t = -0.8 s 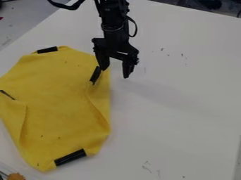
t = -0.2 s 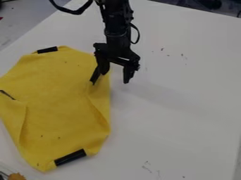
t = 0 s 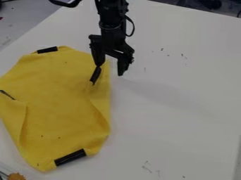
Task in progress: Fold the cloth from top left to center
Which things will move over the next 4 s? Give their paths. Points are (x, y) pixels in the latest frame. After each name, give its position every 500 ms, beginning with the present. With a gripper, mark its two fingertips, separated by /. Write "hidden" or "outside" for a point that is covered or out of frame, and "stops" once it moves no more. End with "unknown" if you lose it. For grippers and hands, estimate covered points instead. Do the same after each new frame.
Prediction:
yellow cloth with black tape: (58, 106) (58, 106) (58, 105) (57, 102) (57, 103) (58, 105) (60, 110) stops
black robot gripper: (99, 66)/(120, 76) (64, 52)/(83, 60) (45, 44)/(60, 50) (49, 45)/(56, 49) (48, 52)/(52, 53) (53, 57)/(56, 58) (58, 84)/(61, 85) (55, 93)/(67, 96) (53, 102)/(73, 107)

